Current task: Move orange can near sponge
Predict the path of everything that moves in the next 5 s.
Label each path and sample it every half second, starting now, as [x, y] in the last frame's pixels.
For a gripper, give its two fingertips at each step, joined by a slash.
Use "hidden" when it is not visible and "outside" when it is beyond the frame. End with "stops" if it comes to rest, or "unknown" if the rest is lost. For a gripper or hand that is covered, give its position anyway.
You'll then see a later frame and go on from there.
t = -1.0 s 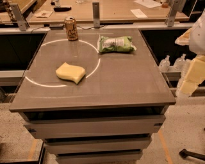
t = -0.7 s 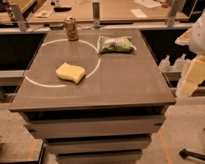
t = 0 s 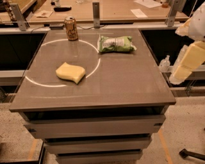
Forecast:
robot gripper with yellow fingers: [173, 81]/[176, 32] [160, 60]/[174, 21] [150, 41]/[169, 12] [130, 27]/[146, 5] [110, 20]/[125, 1] [92, 15]/[107, 0] [78, 19]/[90, 2] [72, 20]/[83, 4] [70, 20]/[81, 5] [68, 25]/[78, 14] [66, 32]/[74, 20]

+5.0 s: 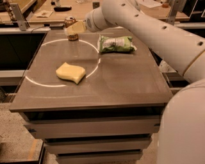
orange can: [71, 29] [71, 29] [71, 29] [71, 29] [70, 29] [69, 30] [69, 30] [72, 29] [76, 29] [79, 25] [76, 31]
robot gripper with yellow fingers: [66, 32]/[74, 20] [65, 30]/[73, 20] [65, 29]/[72, 19] [64, 27]/[71, 19] [63, 27]/[70, 19] [63, 26]/[69, 20] [62, 26]/[69, 20] [66, 25]/[73, 19] [70, 24]/[76, 19] [72, 19]/[79, 13] [69, 25]/[77, 18]

